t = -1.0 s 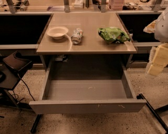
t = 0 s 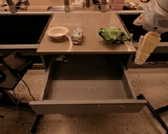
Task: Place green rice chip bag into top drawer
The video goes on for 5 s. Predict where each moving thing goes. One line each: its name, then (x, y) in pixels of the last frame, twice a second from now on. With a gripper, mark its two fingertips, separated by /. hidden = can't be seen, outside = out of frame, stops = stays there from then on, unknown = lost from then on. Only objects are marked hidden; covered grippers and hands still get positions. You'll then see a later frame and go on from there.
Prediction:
robot gripper: (138, 63)/(134, 23) (131, 54)/(129, 19) (123, 51)/(123, 16) (113, 45)/(115, 12) (106, 38)/(111, 9) (104, 37)/(109, 12) (105, 38)/(110, 17) (108, 41)/(111, 25) (109, 42)/(109, 30) (109, 41)/(109, 33) (108, 40)/(108, 34)

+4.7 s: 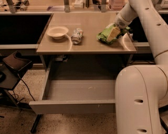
green rice chip bag: (113, 34) (113, 33) (113, 33) (113, 33) (114, 35) (113, 40) (106, 53) (102, 65) (103, 75) (105, 84) (107, 86)
robot gripper: (108, 41)/(108, 35) (108, 40)/(108, 34) (108, 38)/(108, 33) (109, 37)/(109, 33) (111, 37)/(111, 32) (111, 41)/(111, 37) (104, 54)/(105, 49) (100, 66)/(101, 61) (100, 77)/(101, 72) (101, 86)/(102, 80) (102, 88)/(103, 81)

